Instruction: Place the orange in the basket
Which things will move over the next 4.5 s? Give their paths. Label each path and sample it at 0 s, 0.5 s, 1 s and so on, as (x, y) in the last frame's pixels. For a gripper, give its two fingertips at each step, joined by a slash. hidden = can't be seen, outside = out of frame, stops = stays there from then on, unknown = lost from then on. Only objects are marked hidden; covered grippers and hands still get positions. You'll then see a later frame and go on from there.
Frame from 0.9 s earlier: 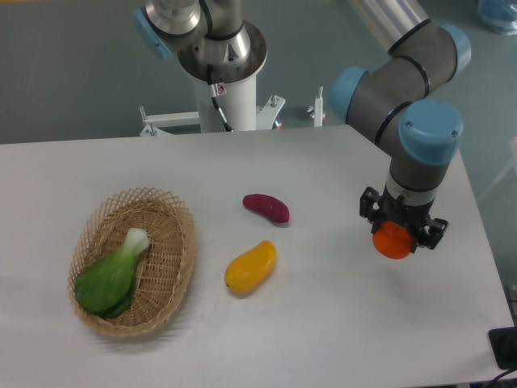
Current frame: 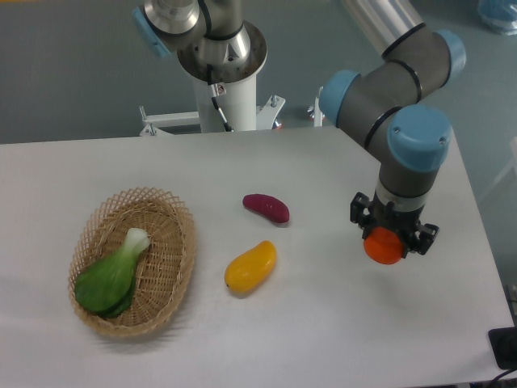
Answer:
orange: (384, 245) (339, 257) (293, 269) (242, 281) (184, 293) (139, 303) (143, 301) stops
gripper: (402, 252)/(366, 235) (374, 263)/(338, 248) (323, 275)/(288, 259) (255, 285)/(222, 268) (191, 288)/(162, 267) (148, 304)/(120, 280) (144, 314)/(109, 287) (214, 328)/(168, 315) (328, 293)/(278, 285) (394, 259)/(346, 246)

